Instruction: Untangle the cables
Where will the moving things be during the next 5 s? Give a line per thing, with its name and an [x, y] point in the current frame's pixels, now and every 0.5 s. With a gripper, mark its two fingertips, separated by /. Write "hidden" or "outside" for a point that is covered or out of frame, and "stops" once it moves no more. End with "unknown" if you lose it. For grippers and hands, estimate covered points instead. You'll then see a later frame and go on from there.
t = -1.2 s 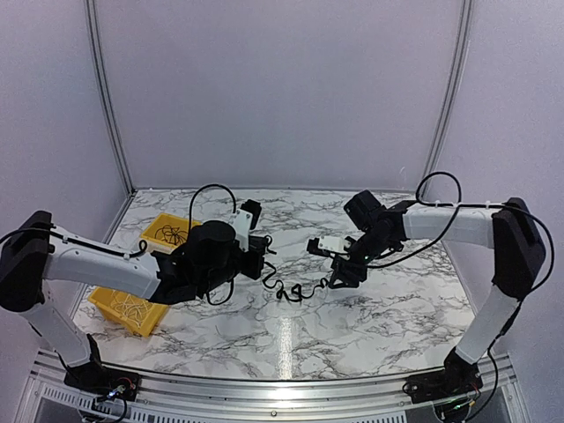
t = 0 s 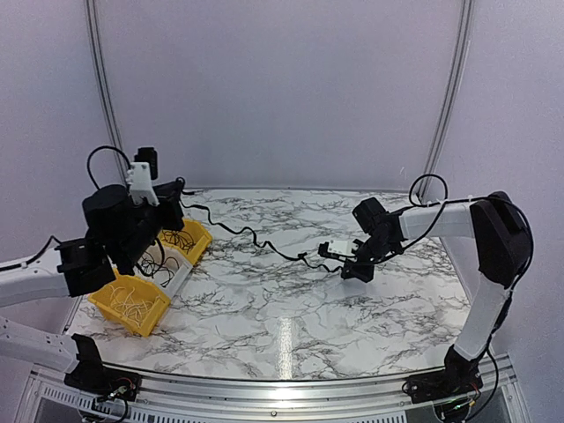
long black cable: [256, 238] [226, 227] [219, 233] [148, 243] [139, 220] [141, 207] [162, 256] [169, 274] [170, 276] stops
robot's left gripper: [180, 185]/[180, 185] [91, 178]/[91, 178] [93, 180]/[94, 180] [112, 146]/[112, 146] [93, 81]/[93, 81] [104, 59]/[105, 59] [121, 176]/[121, 176] [149, 231]/[150, 231] [145, 242]/[158, 242] [181, 250]/[198, 253] [192, 278]/[209, 288]
robot's right gripper: [344, 276]/[344, 275] [366, 268]/[366, 268] [353, 271]/[356, 265] [320, 275]/[322, 255] [320, 289]/[322, 269] [322, 293]/[323, 274] [323, 296]/[324, 277] [324, 299]/[325, 281] [324, 300]/[325, 282] [323, 304]/[324, 285] [323, 306]/[324, 288]

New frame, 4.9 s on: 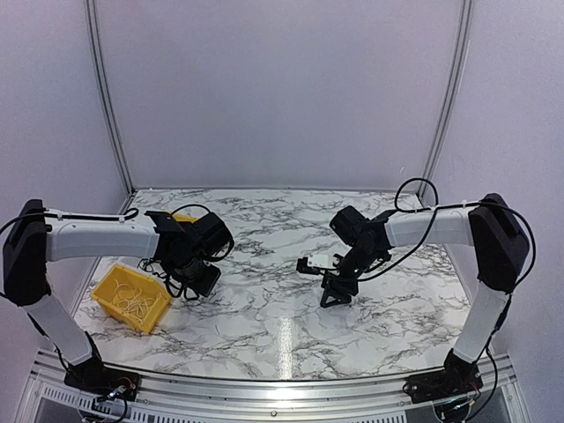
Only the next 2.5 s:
long black cable: [171, 278] [171, 278] [167, 274] [158, 259] [152, 262] [154, 263]
robot's left gripper: [193, 279]/[210, 288] [189, 281]/[203, 294] [193, 288]/[194, 289] [167, 243]/[169, 244] [148, 239]/[149, 240] [149, 245]/[161, 253]

